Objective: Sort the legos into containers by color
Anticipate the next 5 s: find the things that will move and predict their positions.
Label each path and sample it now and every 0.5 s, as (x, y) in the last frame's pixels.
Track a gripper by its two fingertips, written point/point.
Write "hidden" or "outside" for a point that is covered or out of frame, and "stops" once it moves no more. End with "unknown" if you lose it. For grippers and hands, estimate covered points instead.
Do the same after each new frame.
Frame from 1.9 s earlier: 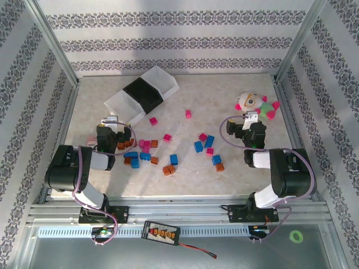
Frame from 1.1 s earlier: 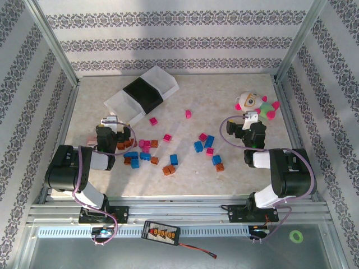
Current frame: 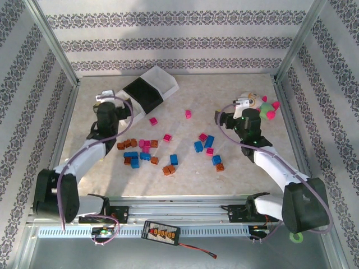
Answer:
white and black three-compartment container: (142, 96) (142, 96) (143, 97) (149, 98) (158, 97) (163, 96) stops
robot's left gripper: (104, 104)/(125, 100) (123, 100)/(141, 94) (133, 104)/(139, 102) (136, 105)/(139, 104) (144, 102)/(148, 101) (150, 99)/(157, 98) (140, 96)/(158, 93) (129, 120)/(148, 117) (129, 124)/(148, 121) (135, 125)/(154, 121) (138, 125)/(156, 121)
robot's right gripper: (219, 111)/(238, 109) (186, 120)/(203, 114) (182, 120)/(200, 114) (183, 119)/(201, 114) (191, 118)/(209, 118) (186, 119)/(204, 119) (184, 116)/(198, 115) (186, 116)/(192, 115) (190, 115)/(193, 115) (188, 93)/(191, 93) (187, 90)/(197, 91)

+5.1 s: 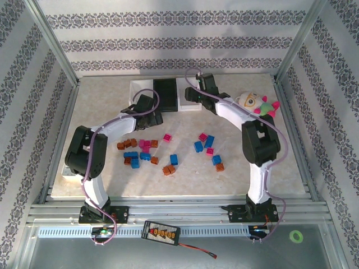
blue lego brick: (209, 141) (209, 141) (209, 141) (209, 141) (209, 141) (209, 141) (209, 141) (209, 141) hidden hidden (183, 103)
robot's left gripper: (140, 124)/(157, 119) (145, 123)/(158, 120) (150, 122)/(155, 121) (167, 110)/(173, 110) (185, 92)/(190, 92) (183, 91)/(197, 91) (172, 91)/(191, 96) (177, 127)/(190, 142) (178, 127)/(191, 141) (176, 129)/(189, 143) (160, 135)/(176, 148)
robot's right gripper: (189, 92)/(200, 93) (197, 114)/(210, 114) (197, 115)/(211, 115) (206, 113)/(220, 113) (210, 113)/(224, 114) (212, 117)/(226, 119) (207, 133)/(221, 134) (206, 142)/(219, 143) (209, 142)/(217, 143) (211, 138)/(216, 139) (186, 110)/(191, 110)

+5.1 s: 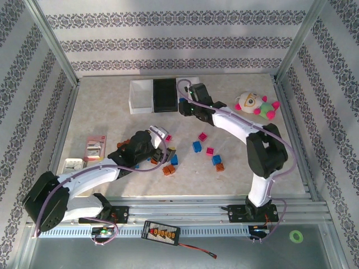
blue lego brick: (183, 103) (167, 91) (164, 92) (162, 94) stops
brown lego brick: (121, 146) (121, 146) (121, 146) (121, 146) (121, 146) (121, 146) hidden hidden hidden hidden (146, 95)
robot's left gripper: (158, 136)/(173, 148) (150, 134)/(168, 145) (145, 136)/(164, 146) (122, 133)/(142, 133) (108, 147)/(121, 137) (114, 147)/(119, 135) (120, 149)/(121, 143) (118, 137)/(119, 133) (135, 97)/(137, 94) (141, 94)/(148, 88) (135, 99)/(151, 90)
robot's right gripper: (182, 107)/(186, 107) (166, 95)/(171, 94) (161, 91)/(172, 89) (167, 102)/(183, 97) (161, 119)/(175, 113) (158, 121)/(172, 115) (158, 121)/(172, 115) (161, 123)/(176, 117) (168, 119)/(184, 115) (172, 119)/(188, 115) (190, 120)/(207, 119)

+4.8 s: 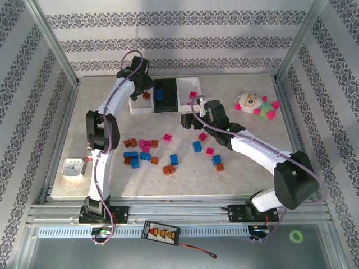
pink lego brick: (203, 137) (203, 137) (203, 137) (203, 133) hidden hidden hidden (186, 100) stops
robot's left gripper: (137, 95)/(149, 86) (141, 113)/(161, 109) (159, 139)/(176, 146) (164, 137)/(179, 148) (162, 134)/(178, 145) (157, 134)/(174, 143) (141, 133)/(162, 134) (115, 139)/(132, 132) (120, 141)/(132, 135) (121, 151)/(128, 147) (121, 146)/(126, 143)
robot's right gripper: (184, 117)/(200, 114) (196, 127)/(212, 125) (197, 135)/(208, 131) (201, 137)/(206, 135) (192, 106)/(197, 105) (187, 88)/(194, 88) (188, 95)/(204, 93) (177, 122)/(192, 116) stops

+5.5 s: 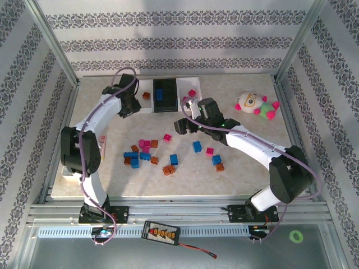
blue lego brick: (197, 146) (197, 146) (197, 146) (197, 147) (196, 145) (192, 136) hidden hidden (169, 98) stops
robot's left gripper: (128, 114)/(134, 111) (139, 94)/(144, 92) (131, 99)/(149, 95) (141, 116)/(160, 120) (153, 129)/(167, 143) (159, 137)/(169, 154) (158, 137)/(170, 153) (158, 137)/(170, 153) (167, 141)/(175, 158) (170, 141)/(178, 158) (170, 140)/(178, 158)
robot's right gripper: (177, 124)/(192, 118) (178, 121)/(194, 115) (186, 129)/(202, 124) (191, 144)/(204, 140) (194, 145)/(198, 144) (179, 114)/(183, 114) (163, 92)/(167, 91) (161, 89)/(172, 87) (192, 125)/(206, 123) (203, 152)/(216, 153) (206, 150)/(211, 150)

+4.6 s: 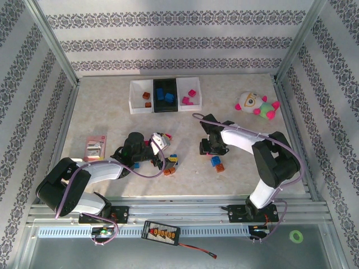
pink lego brick: (210, 152) (209, 149) hidden hidden hidden (193, 99) (193, 99) (193, 99) (193, 99) hidden hidden
blue lego brick: (215, 161) (215, 161) (215, 161) (215, 161) (215, 161) (215, 161) (215, 161) hidden hidden hidden (160, 101)
robot's left gripper: (170, 140)/(178, 158) (170, 140)/(178, 158) (166, 138)/(177, 153) (165, 137)/(176, 151) (168, 135)/(178, 151) (172, 137)/(180, 155) (173, 139)/(180, 157) (171, 140)/(178, 158) (165, 139)/(174, 157) (160, 139)/(171, 155) (149, 134)/(165, 145)
robot's right gripper: (204, 153)/(215, 153) (206, 147)/(211, 148) (189, 101)/(194, 101) (185, 93)/(191, 93) (191, 103)/(205, 102) (204, 147)/(221, 144) (211, 163)/(223, 161) (212, 157)/(217, 156) (183, 113)/(188, 112) (166, 97)/(170, 96) (163, 98)/(174, 95)

